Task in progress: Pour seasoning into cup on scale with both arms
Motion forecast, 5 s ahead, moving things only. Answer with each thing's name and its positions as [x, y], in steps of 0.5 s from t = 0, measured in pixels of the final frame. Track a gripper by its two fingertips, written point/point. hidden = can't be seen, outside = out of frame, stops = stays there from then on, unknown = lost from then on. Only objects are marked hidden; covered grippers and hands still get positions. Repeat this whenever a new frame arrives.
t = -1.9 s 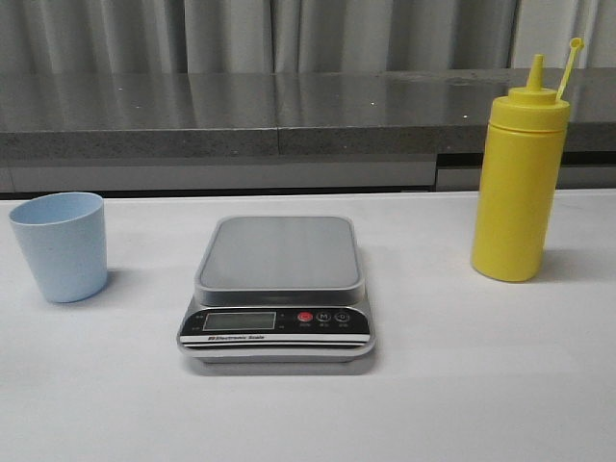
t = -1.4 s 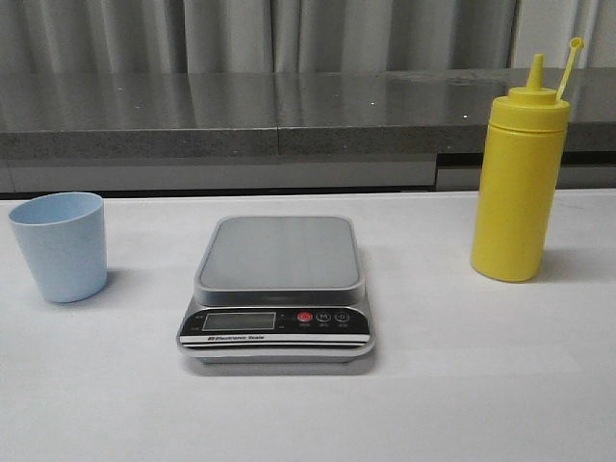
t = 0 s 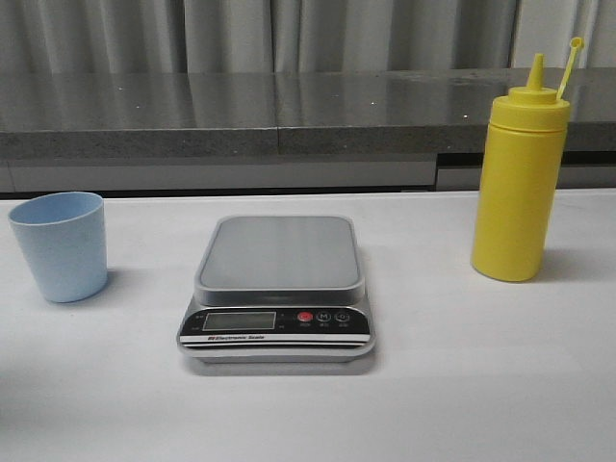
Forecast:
light blue cup: [62, 247] [62, 247] [62, 247] [79, 217] [107, 166] [136, 115] [184, 138] [237, 179] [269, 204] stops
robot's left gripper: outside outside/[8, 170] [14, 228]/[58, 224] [20, 254]/[60, 251] [38, 252]/[43, 251] [68, 113]/[72, 112] [219, 137]/[223, 137] [233, 182]/[253, 185] [230, 149]/[266, 153] [157, 33]/[158, 33] outside

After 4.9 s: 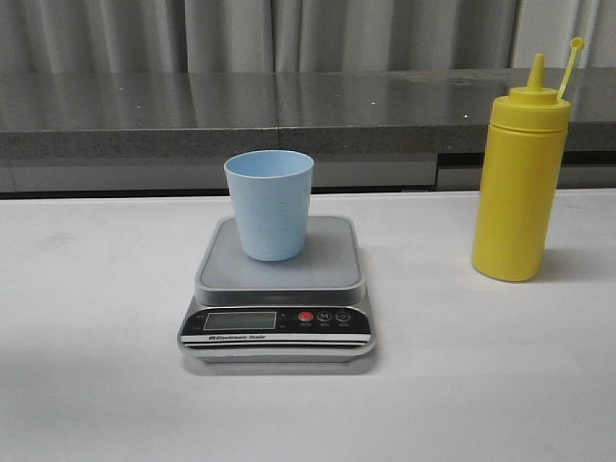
robot's right gripper: outside outside outside outside outside outside [599, 105]/outside [550, 193]/outside [513, 200]/[582, 200] [480, 210]/[543, 208] [481, 212]/[533, 210]

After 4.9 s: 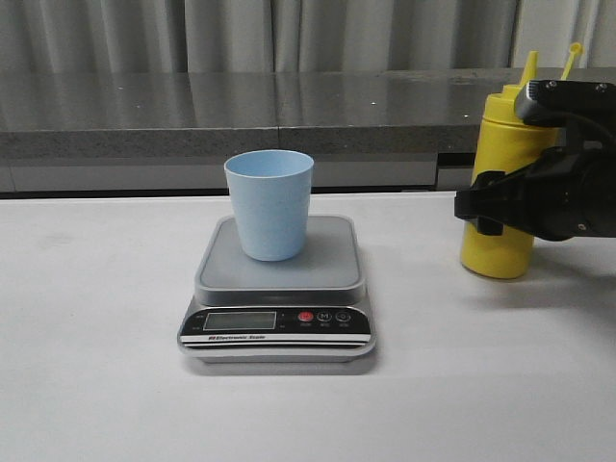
yellow squeeze bottle: [511, 178] [505, 146] [458, 101] [435, 83] [417, 72] [411, 114] [410, 116] [414, 115] [439, 82] [467, 42] [501, 53]
robot's right gripper: [483, 212]/[534, 210] [485, 173]/[538, 168] [445, 142]/[490, 113] [440, 121]/[468, 70] [436, 100]/[439, 38] [442, 137]/[427, 80] [446, 131]/[423, 76] [448, 127]/[422, 73] [435, 117]/[421, 58] [449, 69]/[492, 22] [491, 83]/[545, 66]

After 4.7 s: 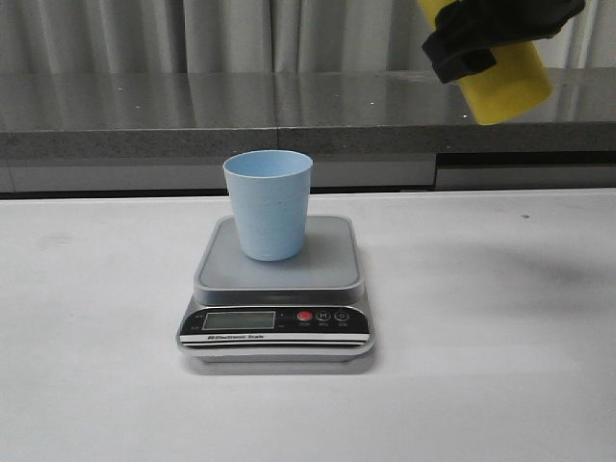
yellow squeeze bottle: [478, 26] [516, 72] [528, 126] [511, 171] [511, 179] stops
robot's right gripper: [461, 49]/[514, 20] [511, 103]/[566, 92] [497, 174]/[548, 165] [484, 212]/[532, 204] [482, 217]/[535, 208] [510, 206]/[572, 198] outside outside outside stops

